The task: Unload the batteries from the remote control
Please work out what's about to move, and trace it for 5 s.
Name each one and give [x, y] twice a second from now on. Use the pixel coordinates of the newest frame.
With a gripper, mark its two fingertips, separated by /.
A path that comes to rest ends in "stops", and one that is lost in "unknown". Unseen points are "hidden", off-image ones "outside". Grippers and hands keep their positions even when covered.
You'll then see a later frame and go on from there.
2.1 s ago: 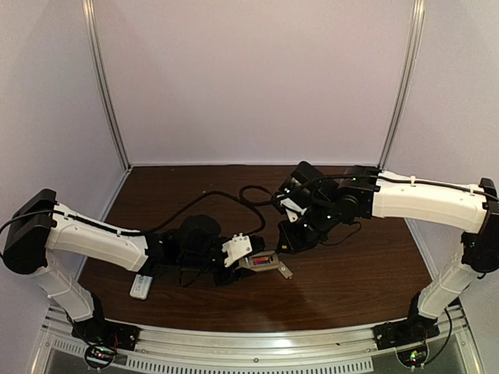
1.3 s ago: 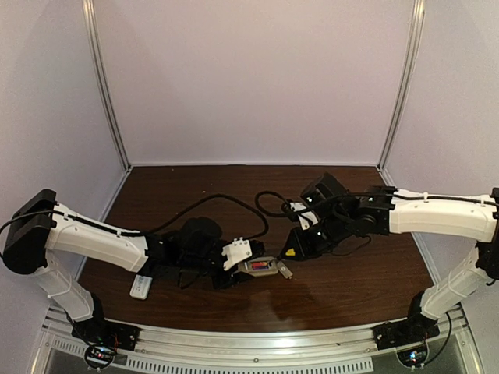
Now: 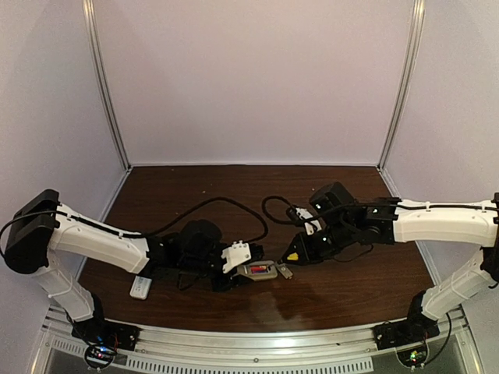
grey remote control: [253, 271] [254, 277] [255, 281] [257, 282] [257, 284] [260, 282] [270, 277] [272, 277] [273, 279] stops
yellow-handled screwdriver: [289, 258] [292, 264] [294, 266] [295, 267] [295, 268] [298, 265] [289, 256] [290, 258] [294, 263] [299, 268] [299, 267]
red battery: [258, 268] [260, 273] [261, 277] [263, 279] [263, 280] [266, 278] [275, 273] [277, 273] stops
purple battery: [260, 271] [261, 276] [262, 281] [264, 282] [264, 284] [267, 281] [275, 276] [277, 276] stops
robot's left gripper: [248, 263]/[252, 280] [251, 269]/[254, 285] [251, 273]/[255, 289] [253, 276]/[256, 292] [253, 278]/[256, 293] [256, 276]/[259, 292] [267, 269]/[270, 285] [267, 270]/[270, 286] [267, 272]/[270, 288] stops
robot's right gripper: [282, 262]/[286, 261] [284, 267]/[288, 267] [285, 269]/[288, 270] [286, 271]/[289, 271] [286, 272]/[290, 272] [289, 269]/[293, 269] [277, 257]/[280, 257] [285, 257]/[288, 257] [300, 265]/[303, 264] [294, 271]/[297, 270] [293, 270]/[297, 269]

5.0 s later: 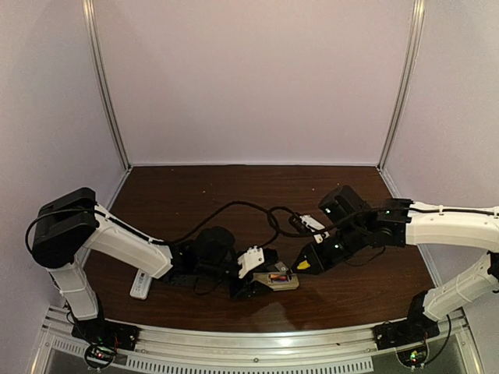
grey remote control: [274, 281] [273, 281] [274, 279] [273, 282] [270, 290] [266, 297] [261, 292] [259, 272] [251, 253] [246, 249] [251, 247]
yellow-handled screwdriver: [299, 267] [299, 267] [299, 265] [297, 267] [293, 270] [294, 267] [307, 264] [315, 264] [316, 259] [314, 255] [311, 251]
grey battery cover: [284, 270] [284, 270] [284, 270] [285, 265] [287, 259] stops
red battery: [278, 277] [278, 277] [279, 274] [280, 270] [281, 266] hidden hidden hidden hidden hidden hidden
purple battery: [279, 280] [278, 280] [280, 277] hidden hidden hidden hidden [265, 271] [257, 252] [251, 249] [256, 247]
robot's left gripper: [269, 275]/[272, 290] [268, 275]/[271, 291] [269, 274]/[272, 288] [270, 275]/[274, 288] [265, 287]/[268, 298] [262, 292]/[264, 304] [256, 286]/[259, 299] [255, 263]/[257, 280] [244, 243]/[249, 261] [238, 244]/[243, 262] [241, 246]/[244, 264]
robot's right gripper: [293, 270]/[296, 269] [293, 270]/[296, 268] [294, 266]/[298, 264] [294, 264]/[297, 263] [287, 274]/[291, 273] [288, 269]/[291, 268] [303, 266]/[306, 265] [314, 267]/[317, 265] [315, 262]/[318, 259] [312, 256]/[315, 254] [311, 253]/[314, 249]

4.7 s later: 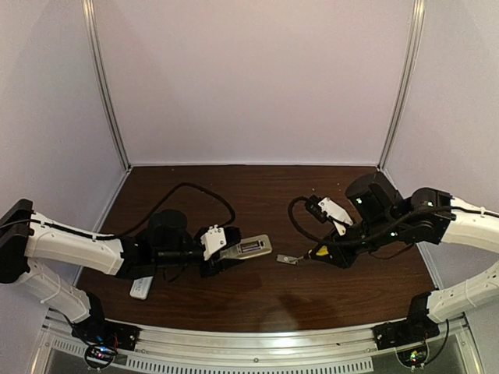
grey remote control: [246, 249] [256, 246] [266, 242] [267, 241] [268, 242] [267, 243] [265, 246] [264, 248] [262, 250] [259, 251] [256, 251]
yellow-handled screwdriver: [313, 253] [309, 248] [306, 243] [300, 235] [297, 231] [295, 232] [291, 235] [288, 238] [285, 241] [280, 243] [274, 244]
purple battery: [250, 249] [261, 246] [271, 242] [272, 242] [273, 243] [273, 245] [271, 248] [269, 250] [267, 252] [264, 254] [261, 254]
robot's left gripper: [238, 242]/[243, 260] [247, 241]/[249, 260] [260, 233]/[261, 252] [262, 231]/[262, 250] [263, 233]/[261, 252] [264, 234]/[262, 253] [263, 236]/[261, 255] [260, 240]/[257, 258] [259, 242]/[255, 259] [256, 243]/[251, 259] [255, 243]/[249, 259]
robot's right gripper: [312, 255]/[315, 252] [308, 249]/[310, 246] [306, 246]/[307, 241] [300, 238]/[301, 233] [298, 233]/[300, 228] [298, 236]/[299, 231] [296, 242]/[296, 237] [290, 246]/[291, 241] [286, 248]/[287, 244] [281, 248]/[281, 244] [275, 249]/[276, 244]

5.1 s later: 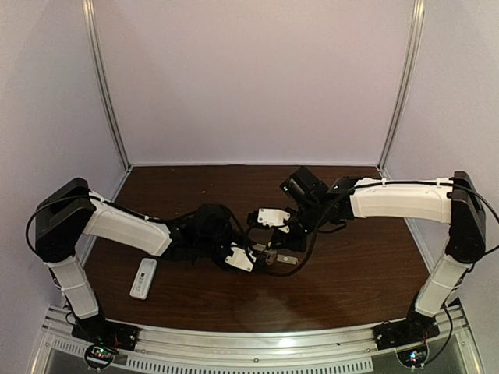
grey remote control: [255, 251] [253, 249] [250, 249] [241, 245] [242, 244] [242, 242] [244, 244] [243, 252] [240, 251] [242, 242] [242, 229]
yellow-handled screwdriver: [271, 243] [268, 242] [267, 242] [257, 237] [260, 235] [263, 231] [273, 232] [265, 240] [261, 239] [262, 230] [267, 235]
purple battery: [260, 253] [257, 251] [255, 251] [246, 248] [247, 246] [248, 245] [249, 245] [248, 254] [272, 272] [283, 269] [281, 270]
robot's left gripper: [254, 243]/[248, 258] [251, 242]/[246, 258] [250, 242]/[244, 257] [241, 239]/[236, 253] [242, 237]/[237, 253] [242, 234]/[238, 251] [243, 235]/[240, 253] [242, 242]/[237, 259] [239, 243]/[232, 258] [241, 231]/[237, 248] [240, 221]/[239, 238]
robot's right gripper: [272, 248]/[272, 243] [269, 246]/[270, 242] [269, 247]/[269, 243] [259, 239]/[259, 235] [261, 237]/[261, 233] [266, 232]/[266, 229] [275, 234]/[275, 230] [265, 245]/[265, 242] [259, 244]/[259, 241] [260, 233]/[260, 229] [267, 236]/[267, 233]

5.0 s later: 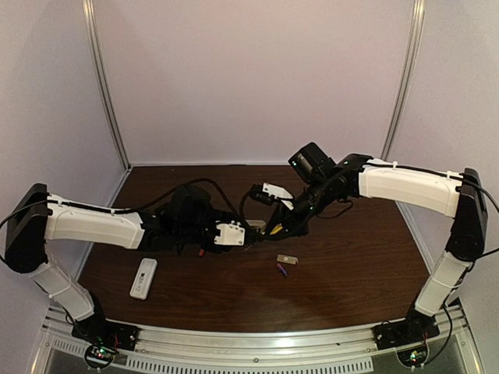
grey remote control: [242, 229] [242, 220] [235, 212] [218, 207] [201, 222] [185, 245] [184, 256] [186, 258] stops
yellow-handled screwdriver: [267, 235] [280, 237] [291, 234] [298, 217] [297, 212] [293, 213] [294, 219] [294, 223] [292, 224] [288, 224] [280, 227]
robot's left gripper: [240, 221]/[239, 238] [239, 213]/[240, 231] [231, 205]/[236, 223] [214, 196]/[227, 208] [185, 223]/[200, 228] [174, 243]/[189, 245] [174, 254]/[189, 254] [168, 258]/[195, 258] [177, 234]/[203, 240] [224, 206]/[237, 231] [264, 213]/[267, 234]
robot's right gripper: [267, 236]/[267, 233] [279, 239]/[280, 235] [296, 235]/[297, 232] [300, 218]/[303, 215] [296, 212]/[299, 211] [290, 213]/[294, 212] [290, 221]/[293, 219] [291, 225]/[294, 223] [290, 226]/[293, 224] [286, 225]/[288, 223] [278, 229]/[280, 227]

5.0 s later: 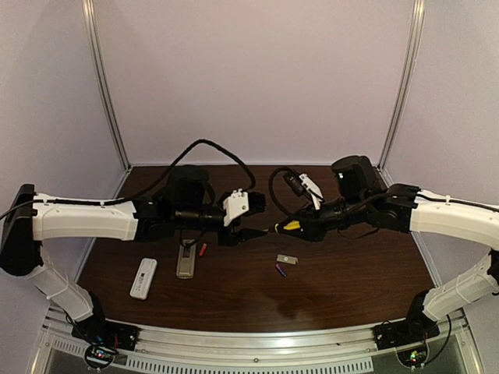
yellow-handled screwdriver: [280, 228] [277, 224] [276, 223] [275, 225] [269, 233] [266, 239] [263, 234] [260, 231] [259, 236] stops
robot's left gripper: [263, 212]/[266, 234] [269, 222]/[270, 235] [269, 226]/[270, 230] [269, 228]/[270, 232] [265, 235]/[265, 238] [253, 241]/[253, 244] [247, 238]/[247, 241] [251, 231]/[251, 233] [250, 234]/[250, 241] [250, 230]/[251, 242] [246, 199]/[252, 227]
robot's right gripper: [278, 229]/[280, 227] [276, 226]/[278, 224] [276, 225]/[278, 224] [273, 226]/[279, 223] [272, 227]/[290, 218] [294, 222]/[316, 213] [298, 228]/[321, 218] [292, 232]/[314, 218] [289, 233]/[310, 217] stops

